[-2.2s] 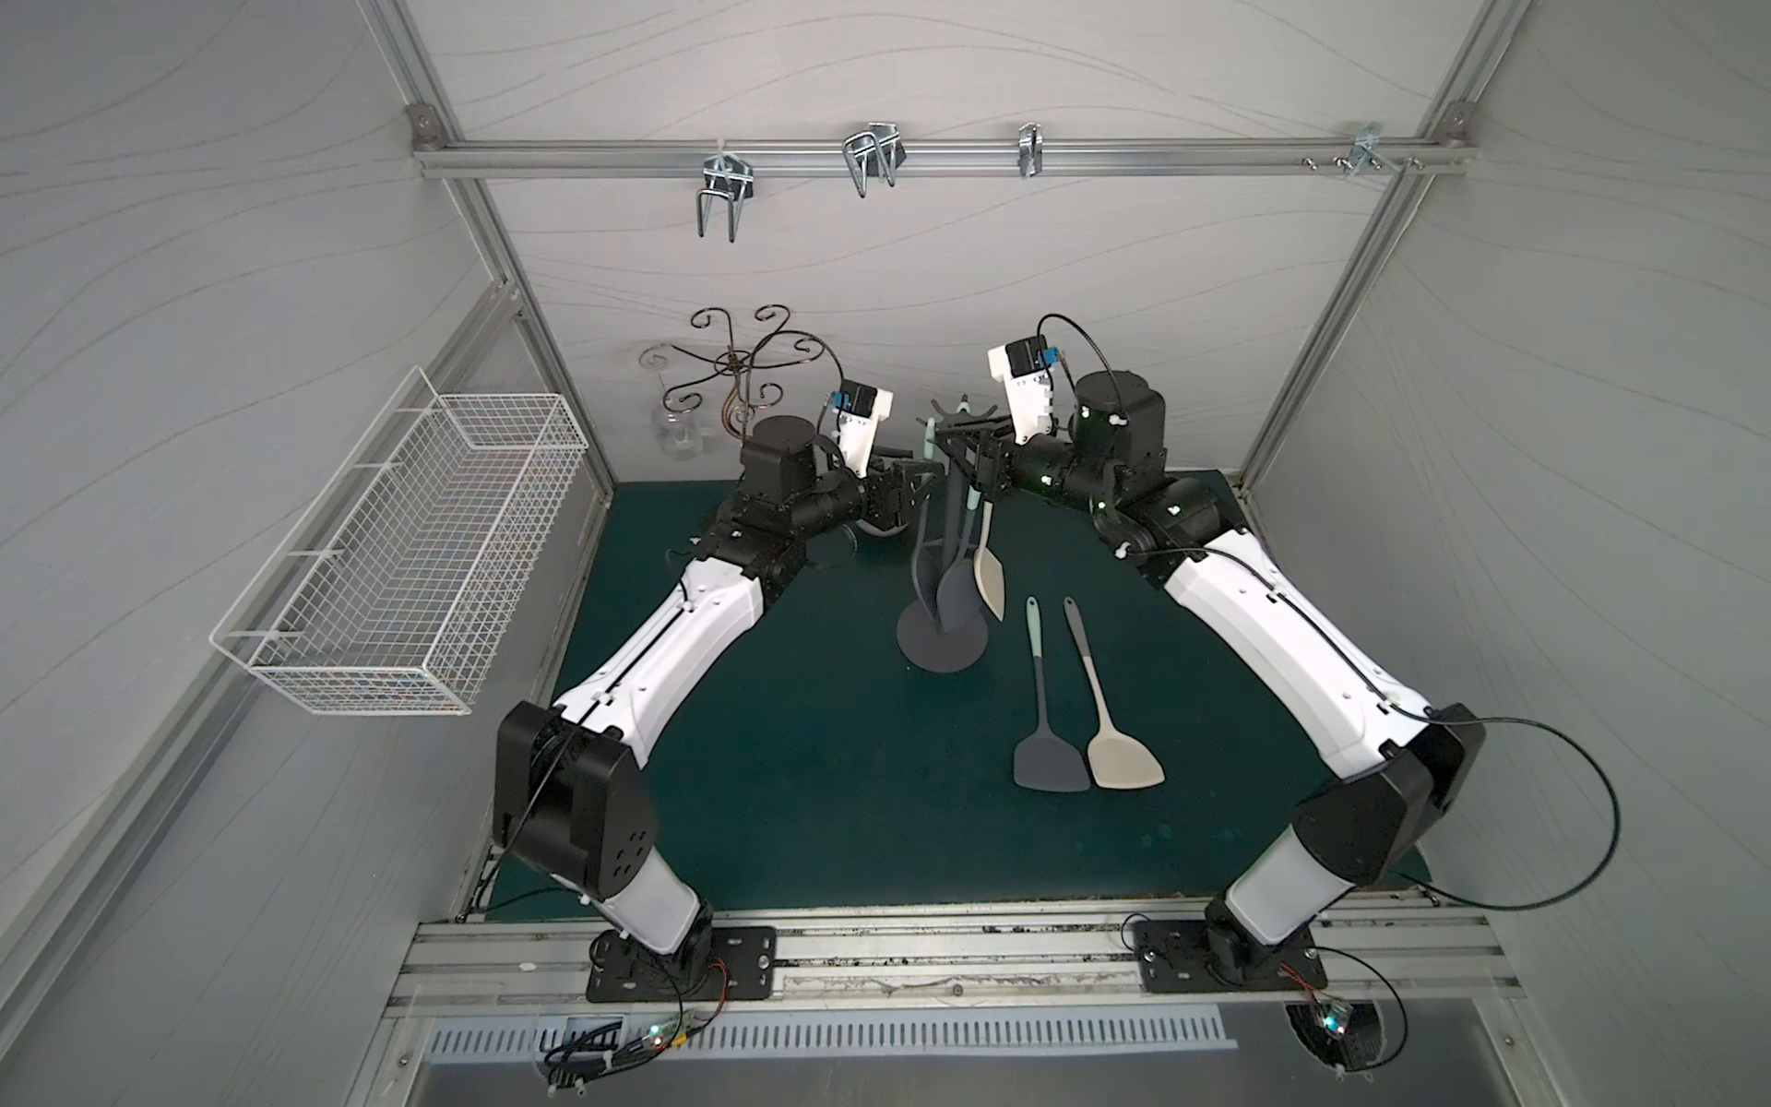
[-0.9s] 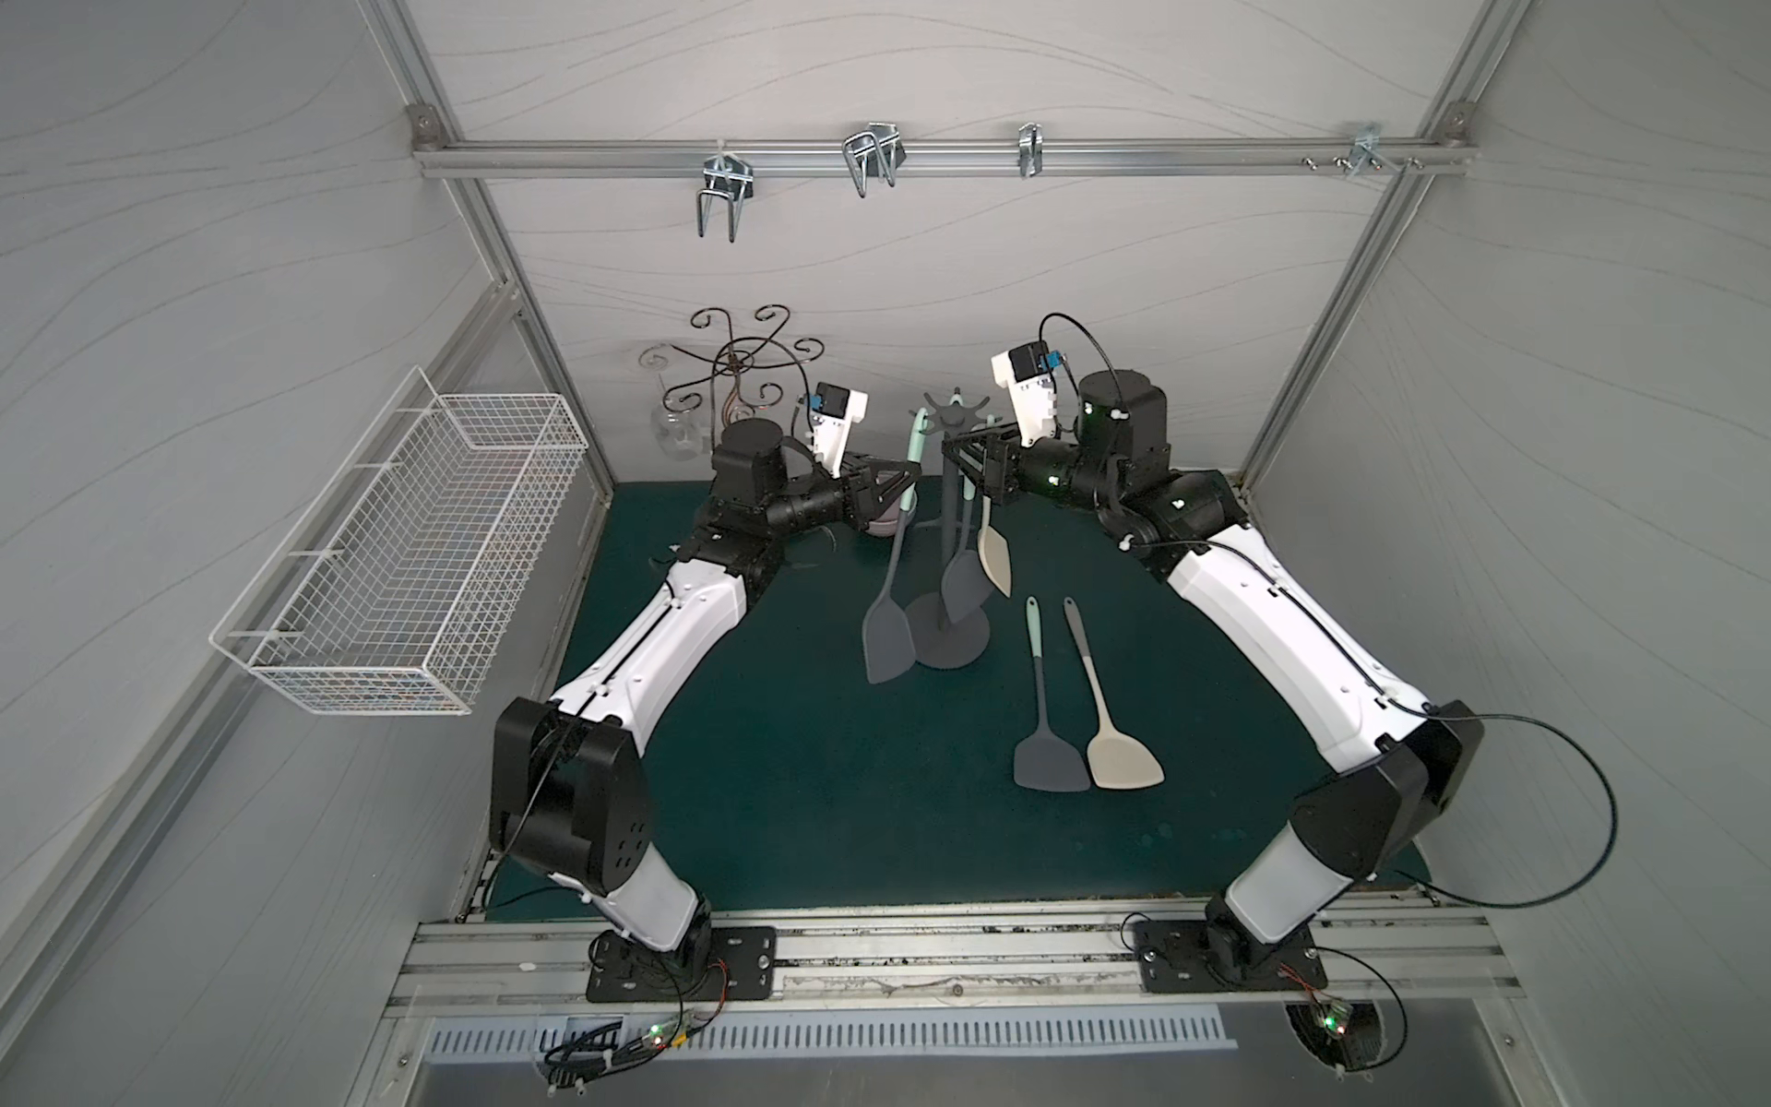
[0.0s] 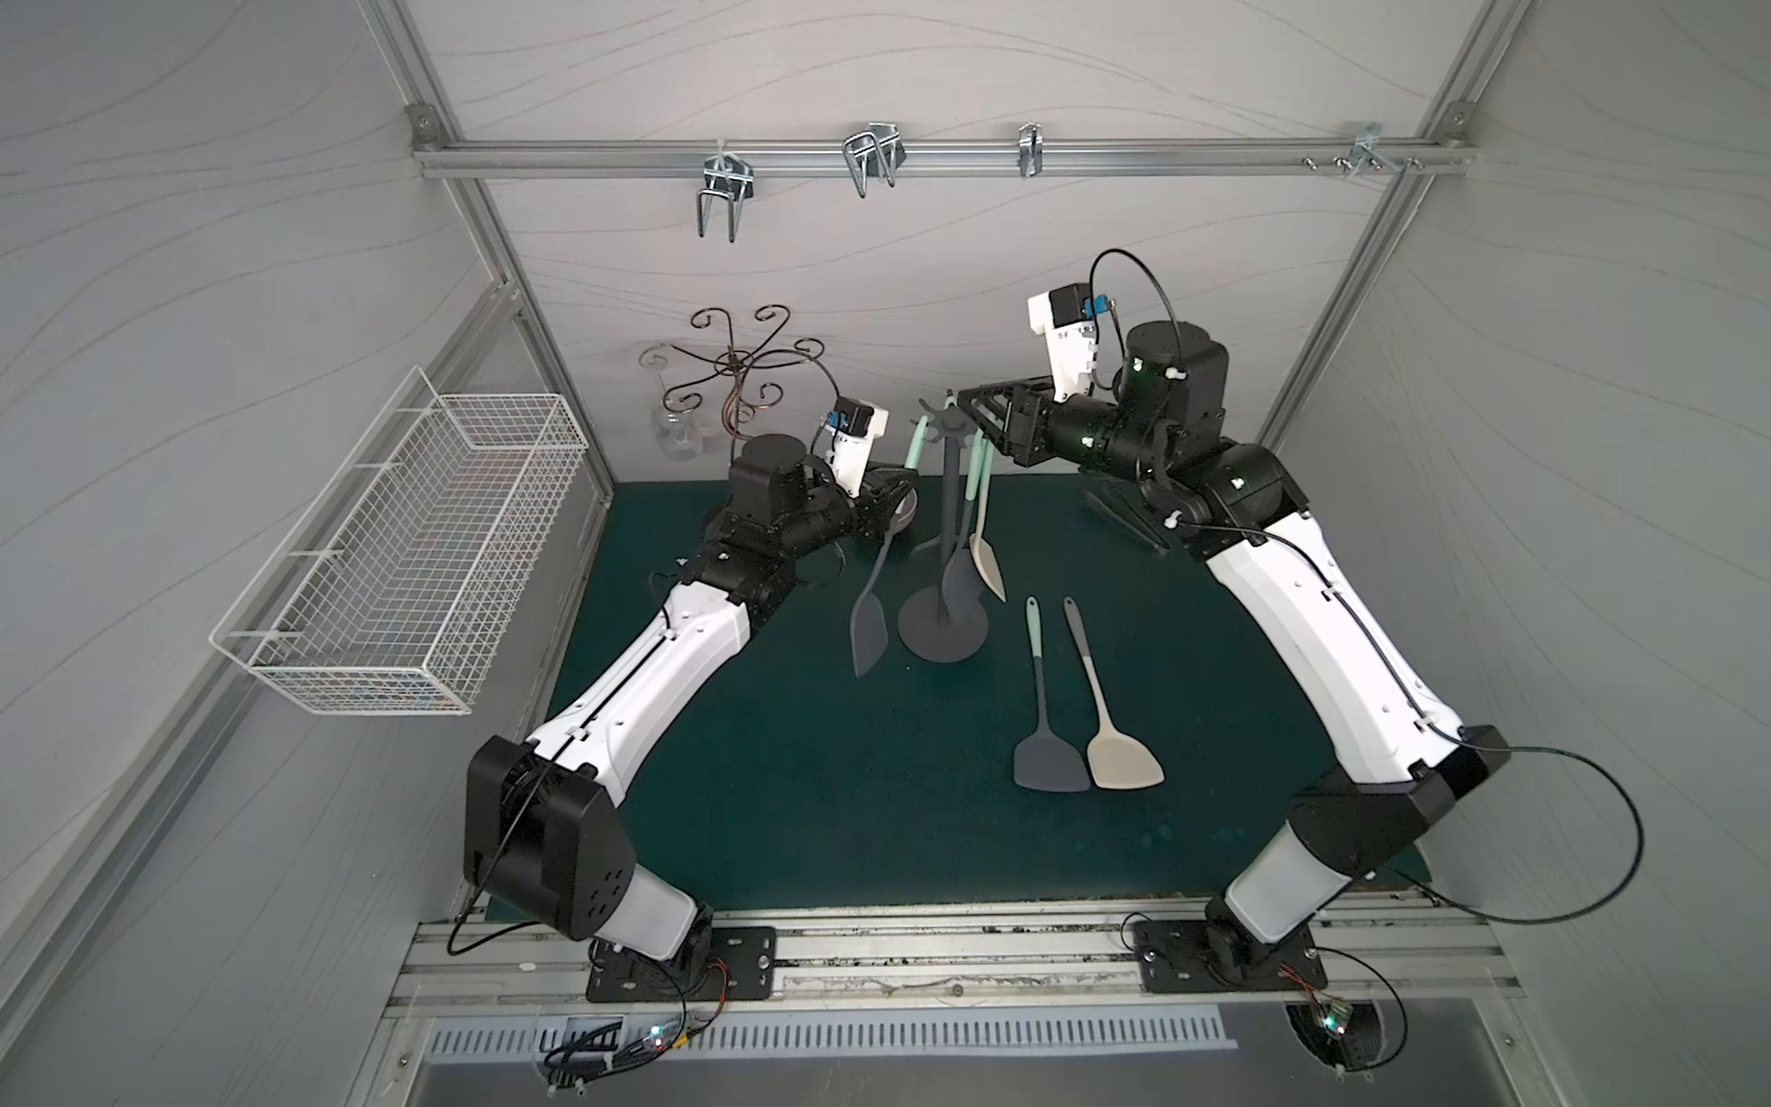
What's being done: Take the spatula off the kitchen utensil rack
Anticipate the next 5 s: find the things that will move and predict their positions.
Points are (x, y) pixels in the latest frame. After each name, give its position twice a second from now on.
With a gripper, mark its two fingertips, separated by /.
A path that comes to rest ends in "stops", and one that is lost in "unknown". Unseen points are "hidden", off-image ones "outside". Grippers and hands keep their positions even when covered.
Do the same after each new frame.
gray spatula with mint handle: (885, 567) (883, 560) (881, 559) (872, 551) (853, 544) (827, 554) (848, 636) (872, 670) (885, 680) (881, 690) (900, 690)
left gripper: (916, 476)/(908, 487) (914, 474)/(903, 485) (909, 478)/(898, 487) (893, 464)/(882, 470) (867, 452)/(856, 458) (828, 446)/(817, 452) (835, 515)/(826, 522) (850, 544)/(842, 552) (858, 553)/(852, 561) (860, 563)/(852, 569) (867, 569)/(855, 581)
right gripper: (955, 396)/(966, 415) (922, 403)/(933, 420) (918, 408)/(929, 425) (923, 405)/(934, 422) (910, 406)/(923, 422) (910, 409)/(922, 423) (1011, 531)/(1006, 551) (971, 595)/(959, 618) (877, 602)/(868, 620) (862, 612)/(861, 626) (876, 619)/(876, 633)

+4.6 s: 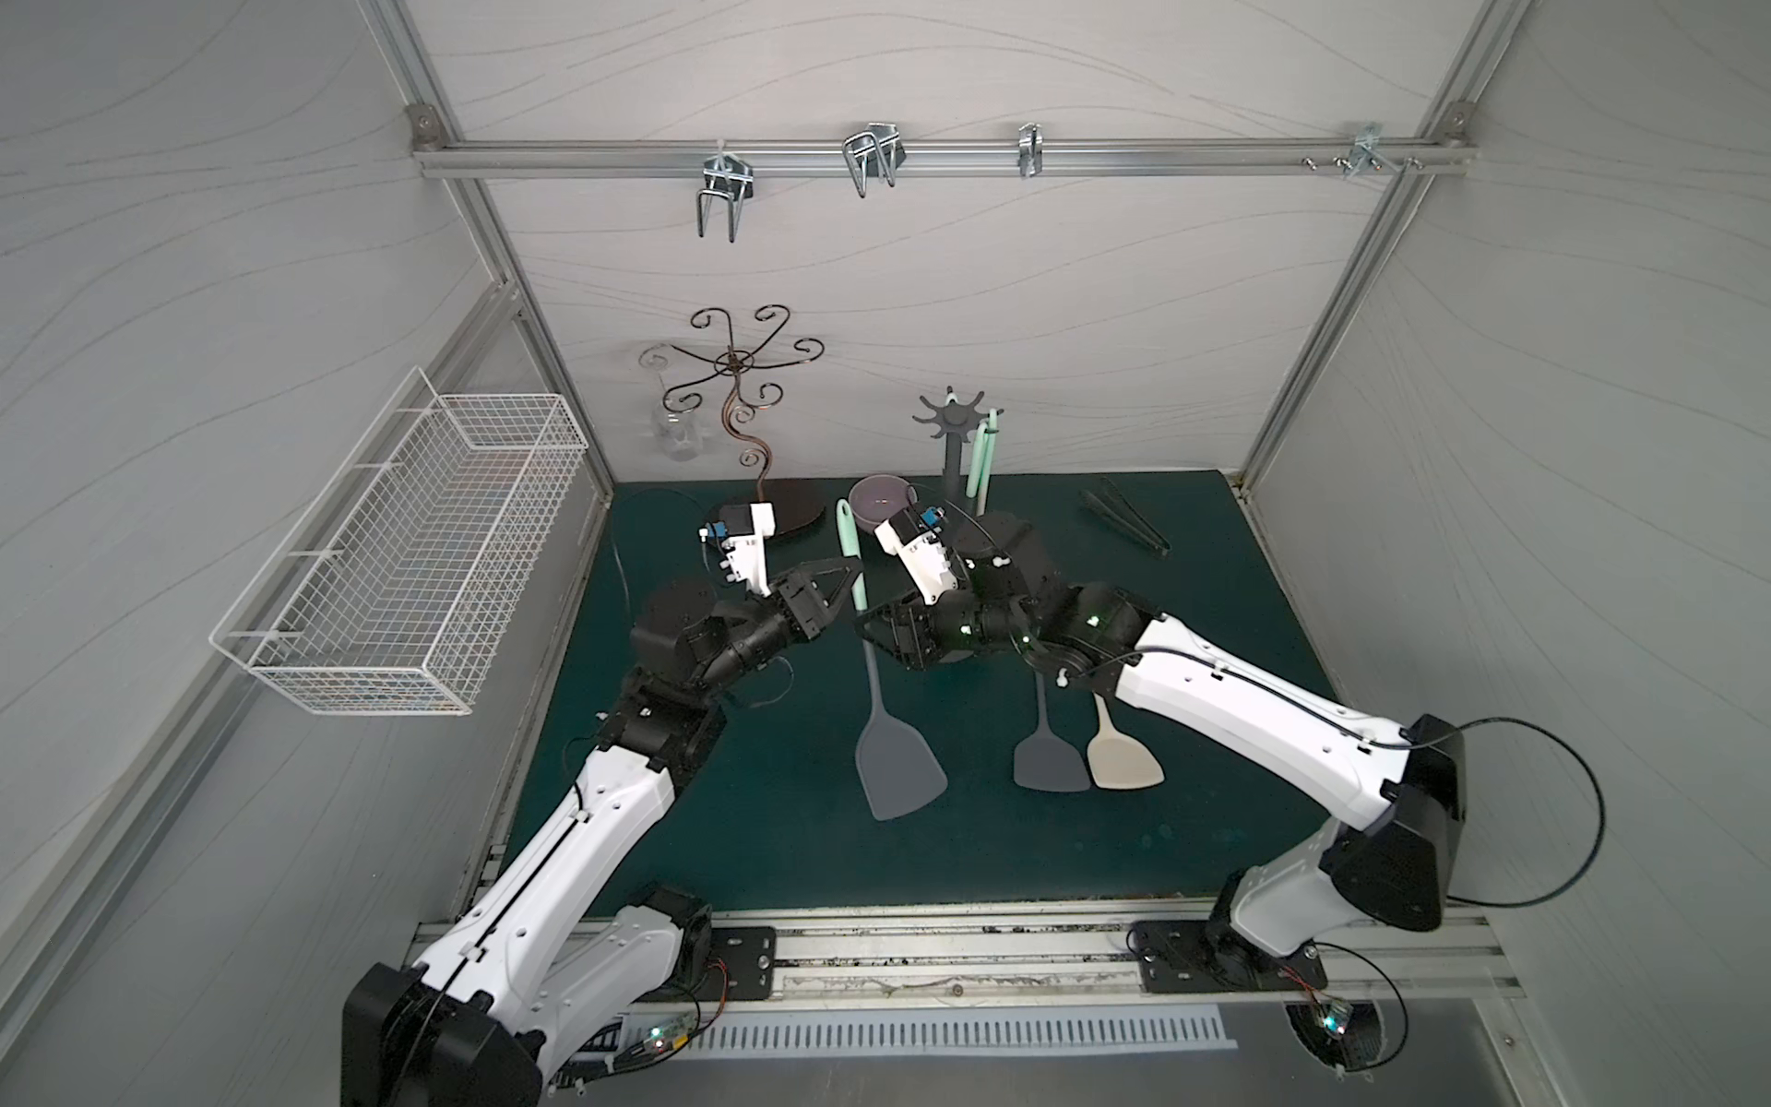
gray spatula with mint handle: (880, 692) (905, 689) (1154, 625) (1176, 668) (1176, 685) (1174, 697) stops
left gripper: (861, 565)/(852, 570) (869, 570)/(855, 584) (858, 598)/(847, 614) (894, 648)/(881, 667) (914, 663)/(900, 683) (925, 671)/(909, 691) (920, 669)/(907, 688) (913, 663)/(900, 682) (899, 636)/(887, 655) (900, 560)/(888, 577) (933, 469)/(923, 488)
right gripper: (861, 614)/(861, 628) (880, 620)/(880, 634) (1137, 556)/(1137, 570) (1146, 594)/(1153, 607) (1146, 619)/(1155, 629) (1145, 637)/(1156, 644) (1142, 644)/(1157, 648) (1143, 621)/(1163, 624) (1116, 561)/(1127, 573) (1043, 519)/(1043, 537) (1002, 501)/(1003, 521)

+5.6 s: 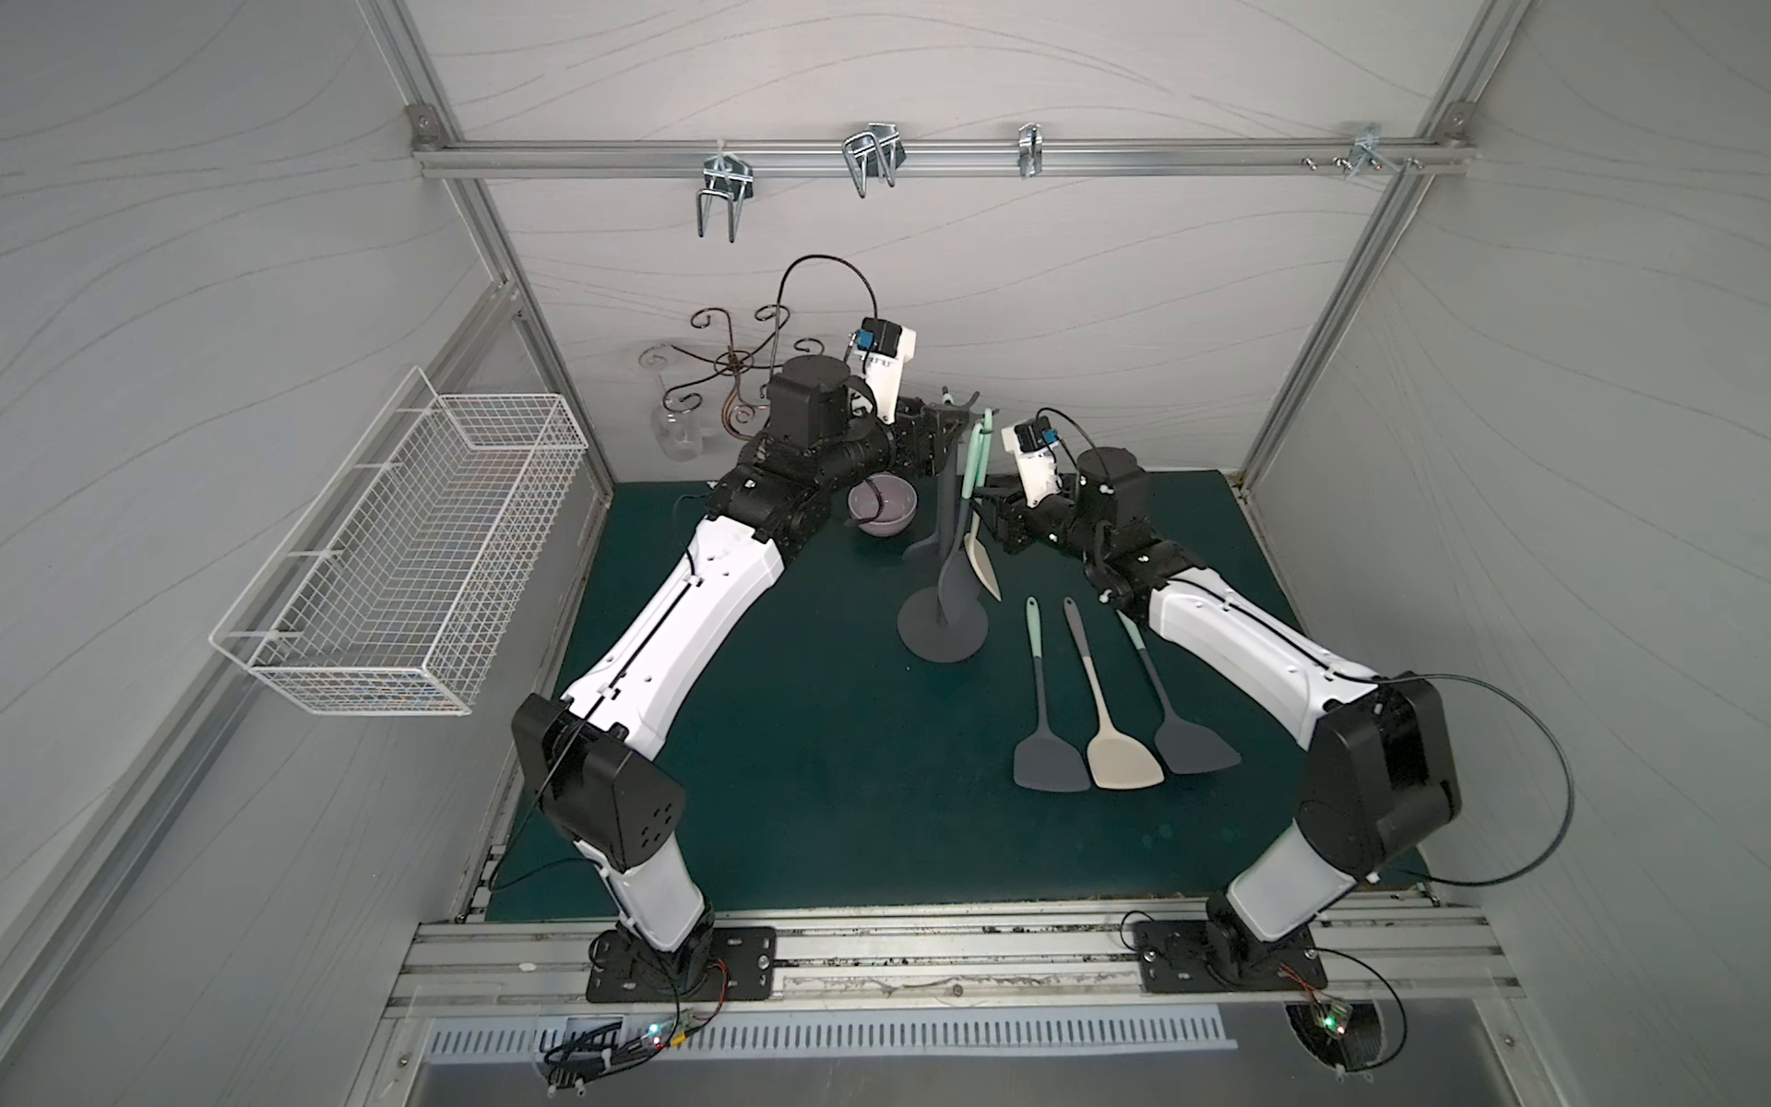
cream spatula with mint handle: (982, 518) (980, 518) (994, 518) (1010, 520) (1023, 521) (1012, 527) (1019, 530) (1053, 523) (1088, 473) (1121, 497) (1099, 572)
left gripper: (969, 415)/(955, 434) (975, 410)/(958, 423) (977, 409)/(963, 421) (971, 407)/(960, 421) (969, 407)/(963, 418) (973, 407)/(965, 418) (971, 406)/(964, 417) (962, 402)/(956, 413) (970, 406)/(962, 419) (965, 417)/(957, 438) (972, 500)/(959, 527)
right gripper: (974, 495)/(977, 515) (973, 499)/(979, 512) (983, 501)/(989, 515) (996, 501)/(1002, 515) (1007, 501)/(1013, 515) (1003, 508)/(1008, 522) (1005, 505)/(1010, 519) (1028, 486)/(1033, 500) (1075, 441)/(1078, 458) (1112, 462)/(1114, 477) (1088, 539)/(1092, 552)

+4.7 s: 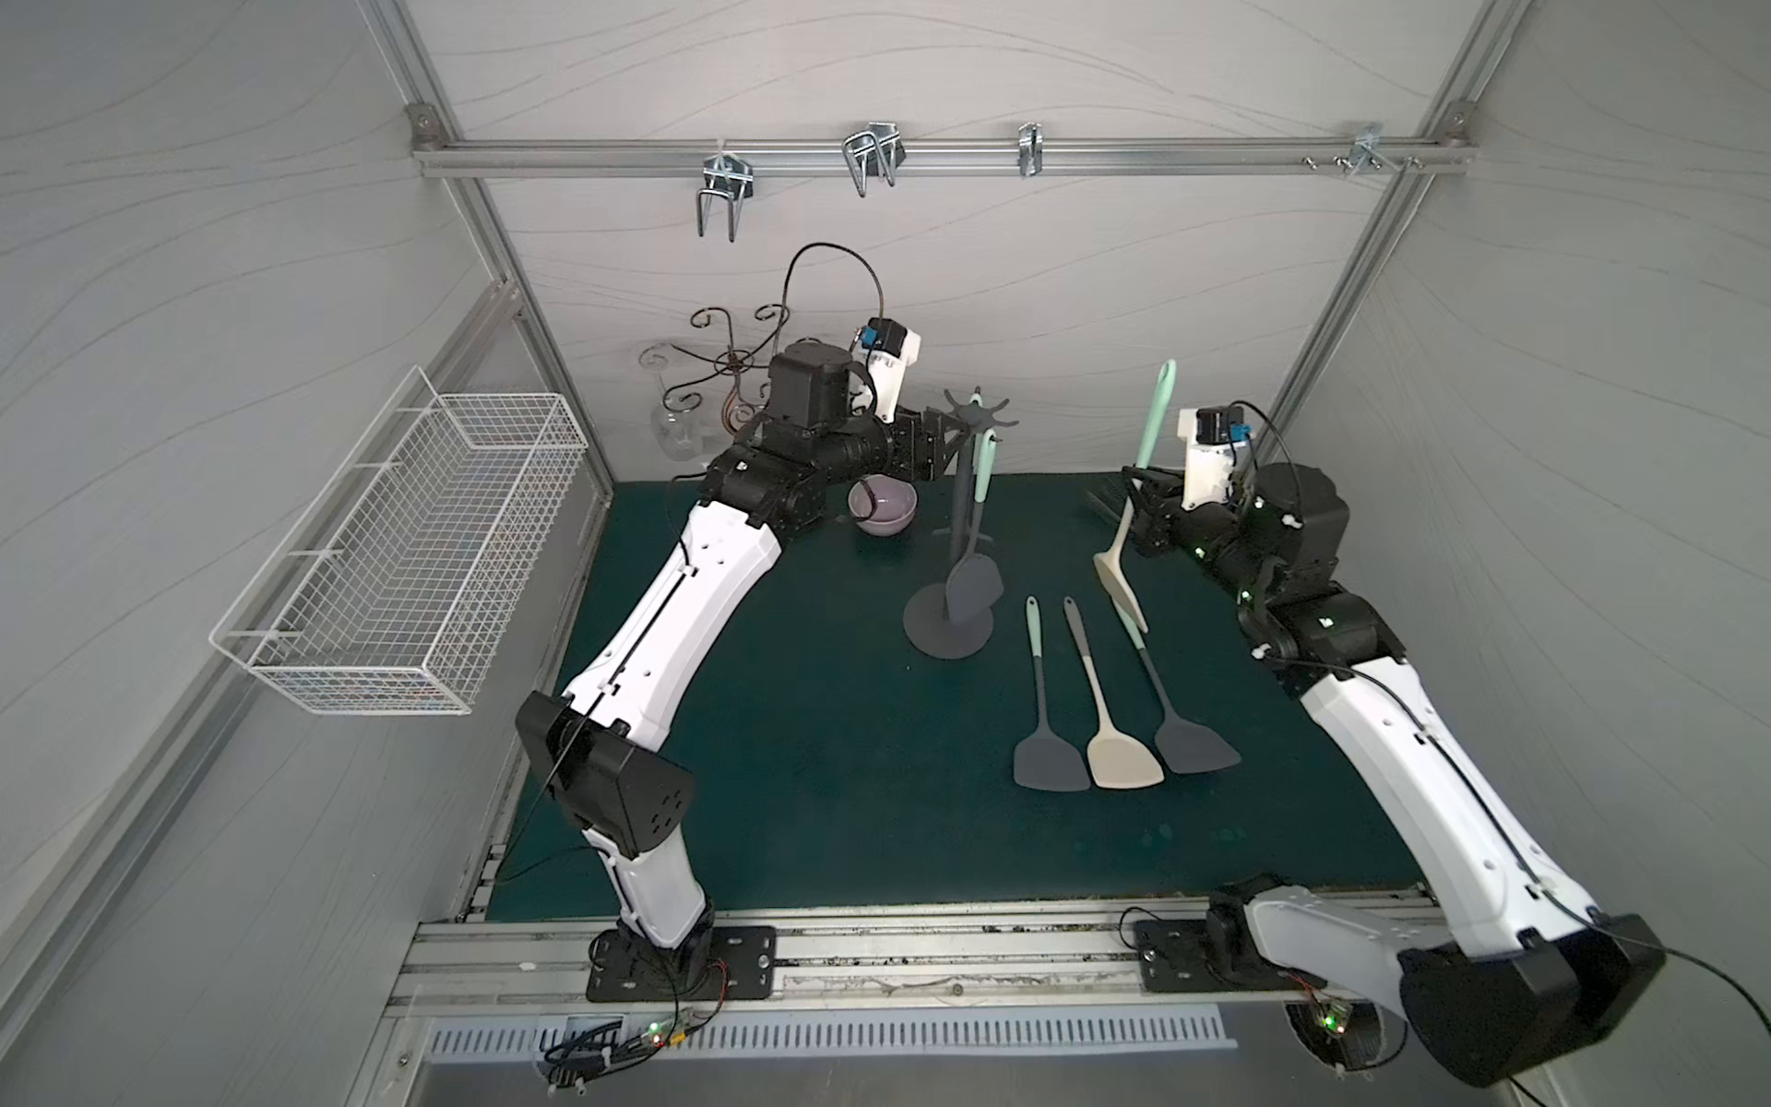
cream spatula with mint handle: (1135, 506) (1076, 615) (1024, 685) (985, 695) (963, 725) (963, 757) (974, 742) (1078, 669) (1183, 644) (1218, 661) (1227, 671)
left gripper: (963, 421)/(955, 446) (978, 552)/(962, 580) (992, 617)/(974, 645) (975, 601)/(962, 621) (941, 614)/(931, 629) (920, 635)/(914, 647) (931, 628)/(930, 643) (925, 637)/(921, 658) (935, 677)/(914, 702) (953, 715)/(924, 740) (959, 740)/(929, 764)
right gripper: (1126, 470)/(1129, 484) (1062, 585)/(1067, 597) (1003, 650)/(1010, 664) (991, 624)/(989, 652) (978, 639)/(970, 674) (943, 703)/(941, 724) (946, 697)/(948, 708) (1051, 622)/(1055, 633) (1157, 591)/(1166, 601) (1190, 605)/(1201, 612) (1199, 617)/(1210, 621)

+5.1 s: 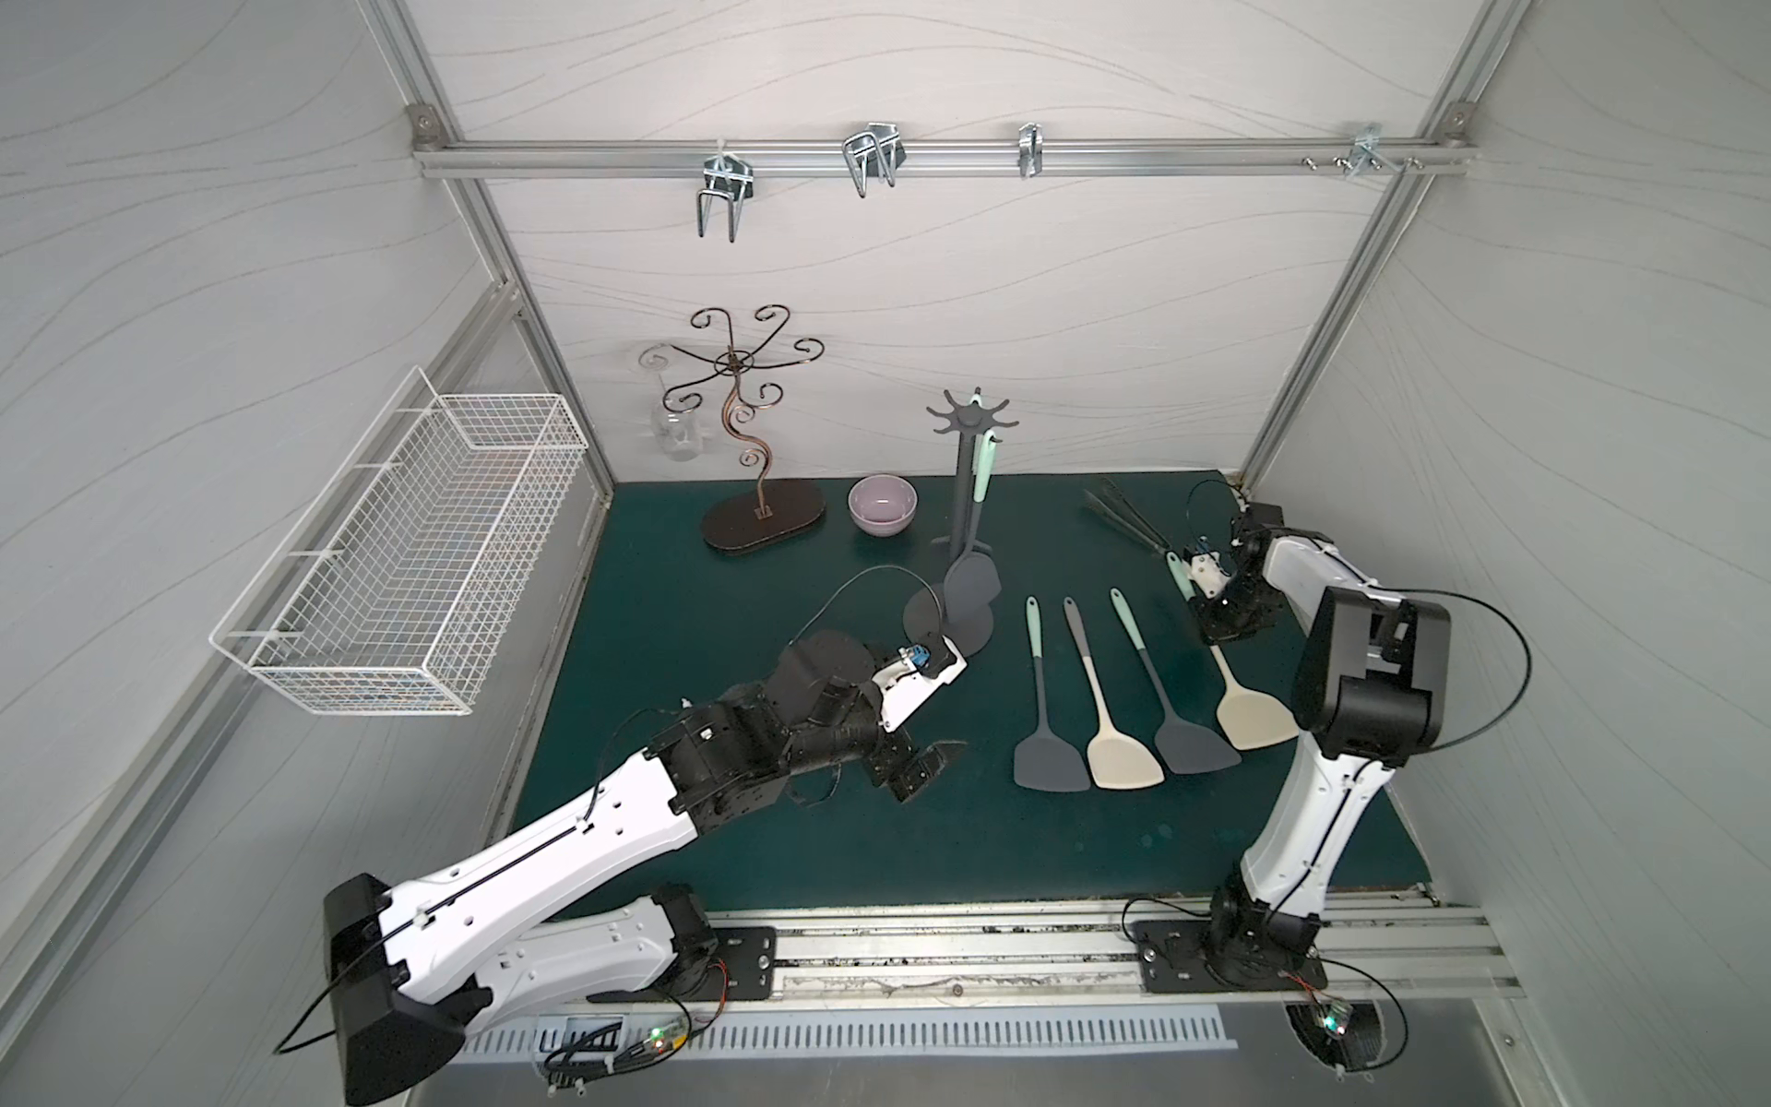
left gripper: (960, 744)/(930, 769) (960, 742)/(930, 767) (960, 742)/(930, 767) (959, 742)/(930, 767) (933, 685)/(911, 712) (921, 565)/(908, 589) (931, 461)/(920, 488) (938, 425)/(925, 454) (941, 419)/(926, 445) (950, 417)/(934, 440) (962, 413)/(951, 429)
right gripper: (1201, 620)/(1212, 623) (1201, 625)/(1214, 625) (1199, 631)/(1217, 629) (1200, 625)/(1219, 624) (1151, 580)/(1166, 590) (1055, 532)/(1059, 550) (980, 511)/(983, 532) stops

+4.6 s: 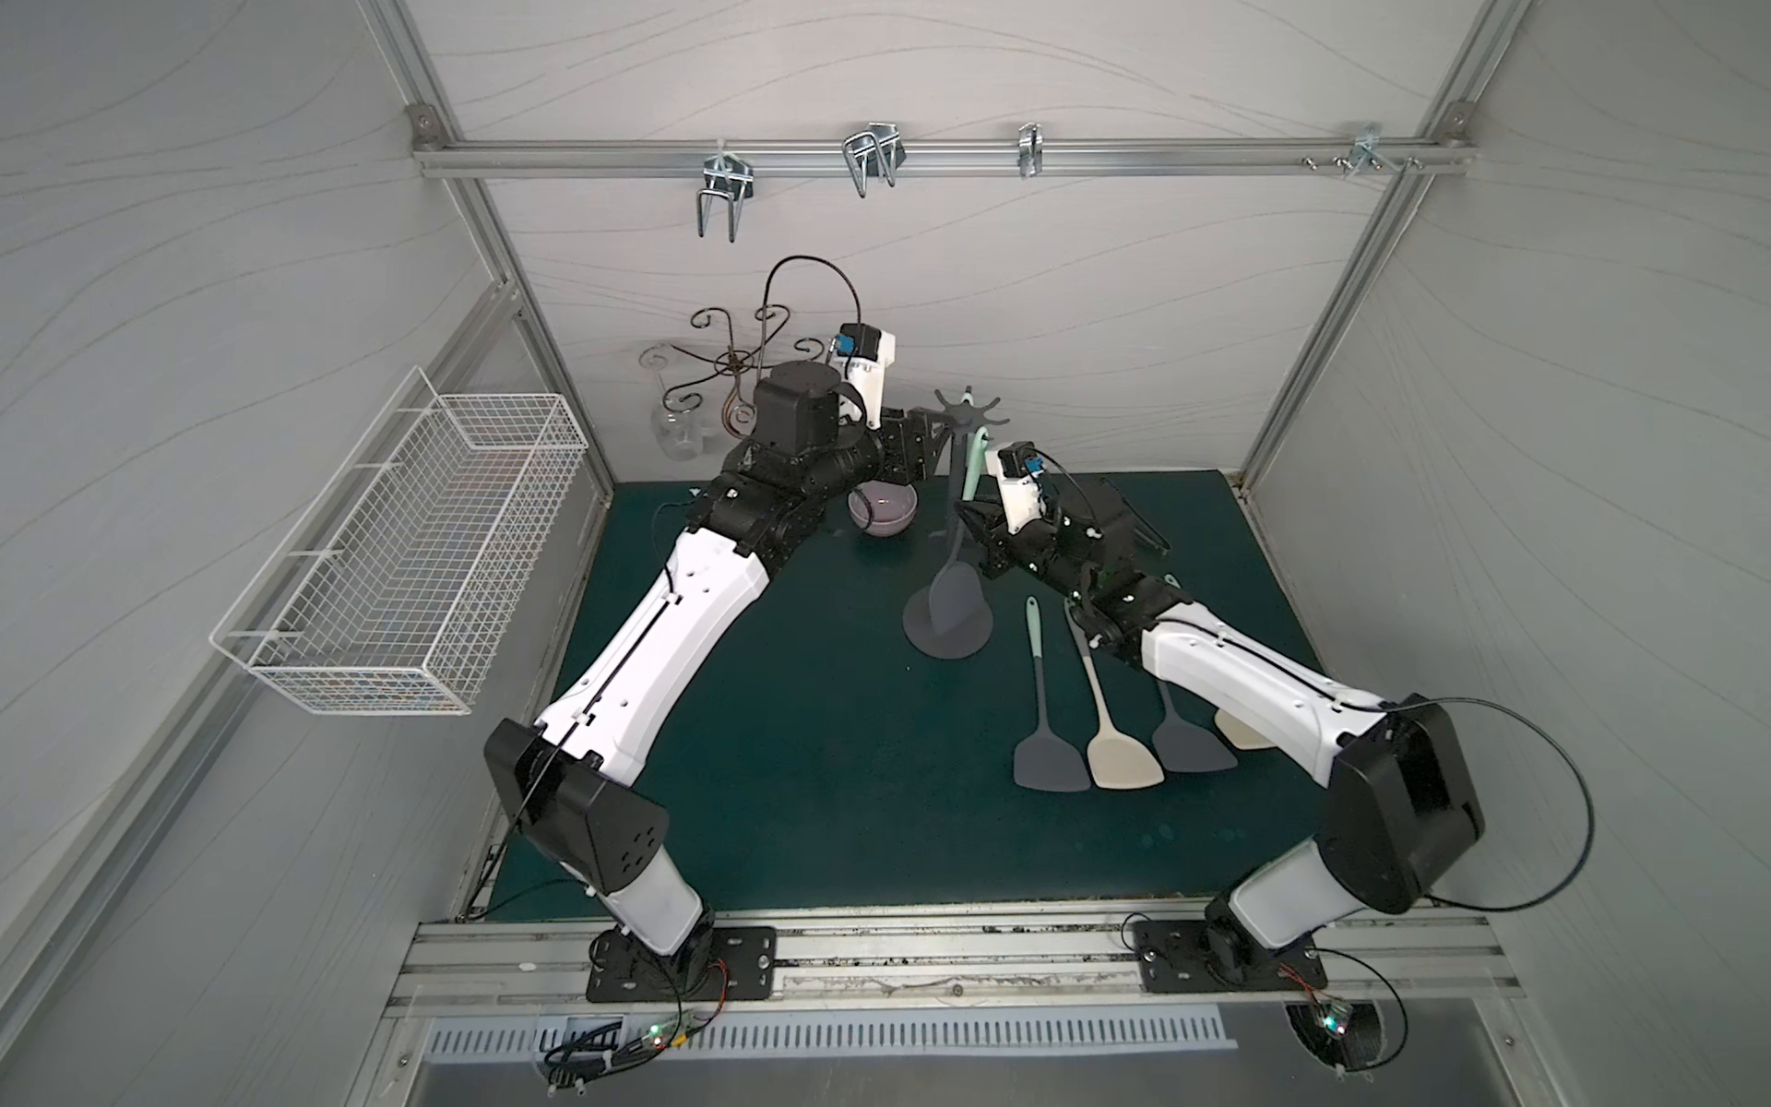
gray spatula with mint handle: (960, 551) (980, 563) (1004, 574) (1034, 585) (1041, 588) (1047, 588) (1040, 580) (1049, 574) (1080, 602) (1072, 673) (954, 728)
left gripper: (955, 418)/(938, 440) (964, 411)/(955, 425) (966, 407)/(960, 419) (963, 404)/(958, 418) (963, 404)/(957, 418) (967, 404)/(961, 418) (964, 404)/(959, 418) (967, 406)/(960, 420) (956, 421)/(944, 446) (891, 465)/(873, 503) (808, 575)/(794, 608)
right gripper: (957, 504)/(966, 518) (972, 513)/(978, 527) (988, 520)/(994, 531) (1005, 520)/(1011, 531) (1009, 522)/(1014, 533) (1014, 517)/(1019, 528) (1011, 508)/(1017, 519) (1026, 502)/(1031, 513) (1051, 526)/(1057, 537) (1035, 584)/(1041, 595) (909, 642)/(922, 651)

